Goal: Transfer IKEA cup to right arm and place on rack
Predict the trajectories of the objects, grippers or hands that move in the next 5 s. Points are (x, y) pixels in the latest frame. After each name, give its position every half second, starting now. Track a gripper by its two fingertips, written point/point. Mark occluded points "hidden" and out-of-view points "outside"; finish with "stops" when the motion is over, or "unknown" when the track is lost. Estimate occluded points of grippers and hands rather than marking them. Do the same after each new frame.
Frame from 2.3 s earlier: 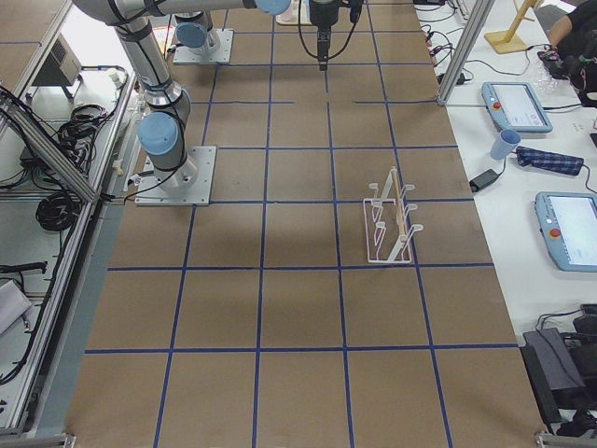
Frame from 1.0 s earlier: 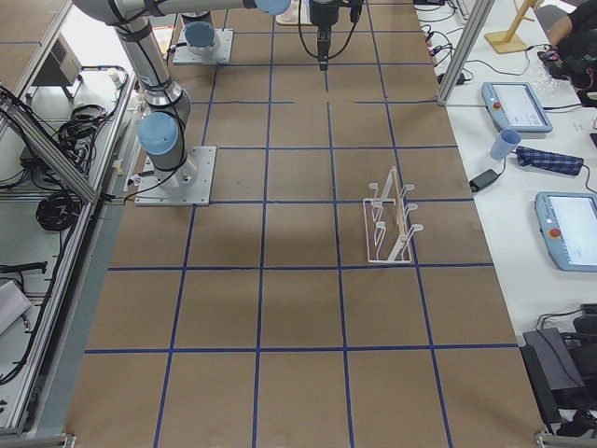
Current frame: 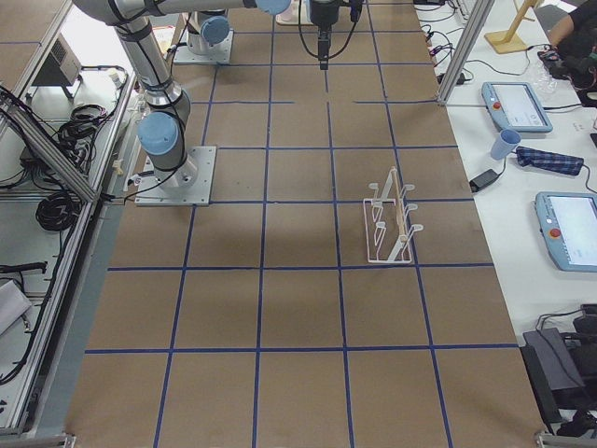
robot's left gripper: outside outside outside outside/(312, 0) outside/(313, 1) outside/(313, 1) outside/(313, 4) (317, 2)/(316, 2) outside outside outside

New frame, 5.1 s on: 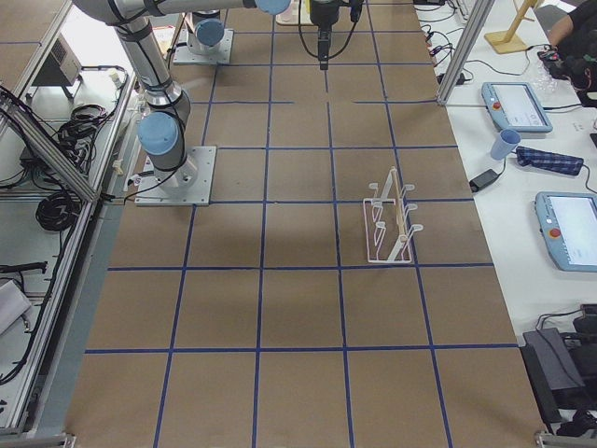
robot's left gripper: outside outside (333, 9)/(333, 8) (329, 13)/(329, 13) stops
robot's right gripper: (326, 51)/(324, 70) (325, 49)/(321, 70) (326, 49)/(315, 76) (330, 45)/(312, 75) (330, 29)/(308, 55) (334, 10)/(310, 33) (340, 3)/(315, 23) outside/(316, 19) (340, 4)/(316, 24) (340, 1)/(317, 22) (339, 0)/(321, 16)

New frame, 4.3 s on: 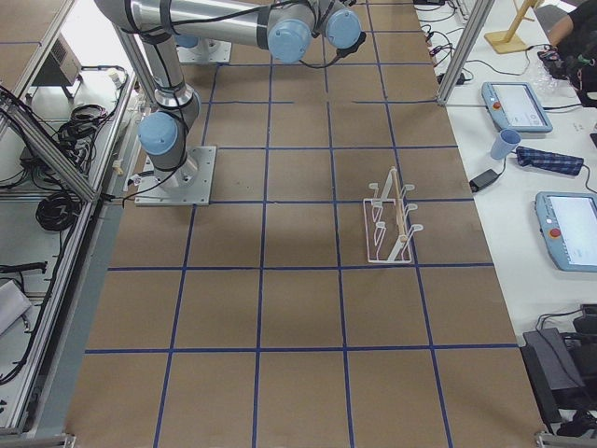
light blue cup: hidden hidden hidden hidden hidden (334, 67) (342, 86) (354, 110) (369, 130) (372, 150) (374, 167)
robot's left gripper: (327, 15)/(327, 15) (327, 15)/(327, 15) (327, 17)/(326, 15) (328, 22)/(324, 5) (327, 18)/outside (325, 17)/outside (324, 14)/outside (323, 16)/(321, 3) (326, 16)/(324, 15) outside outside
robot's right gripper: (340, 2)/(316, 22) (340, 1)/(318, 20) outside/(323, 15) (340, 0)/(323, 15) (341, 4)/(325, 20) (343, 41)/(329, 58) (350, 80)/(339, 96) (359, 93)/(357, 110) (373, 113)/(375, 130) (381, 141)/(383, 158) (382, 159)/(385, 177)

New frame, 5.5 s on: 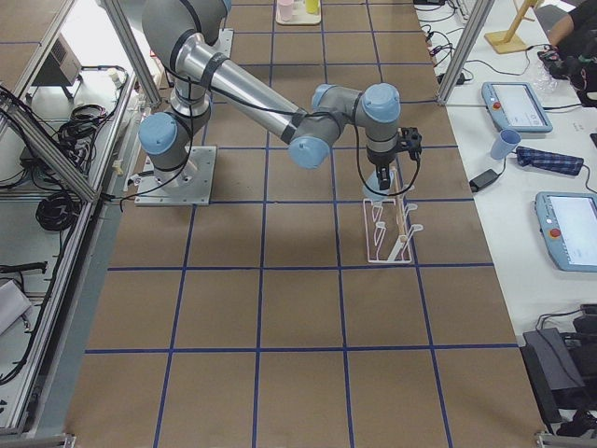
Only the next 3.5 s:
robot's right gripper: (381, 170)/(383, 188) (381, 170)/(384, 192) (376, 156)/(379, 181) (345, 127)/(346, 152) (318, 107)/(318, 132) (316, 73)/(315, 95) (317, 51)/(319, 69) (321, 48)/(323, 67)

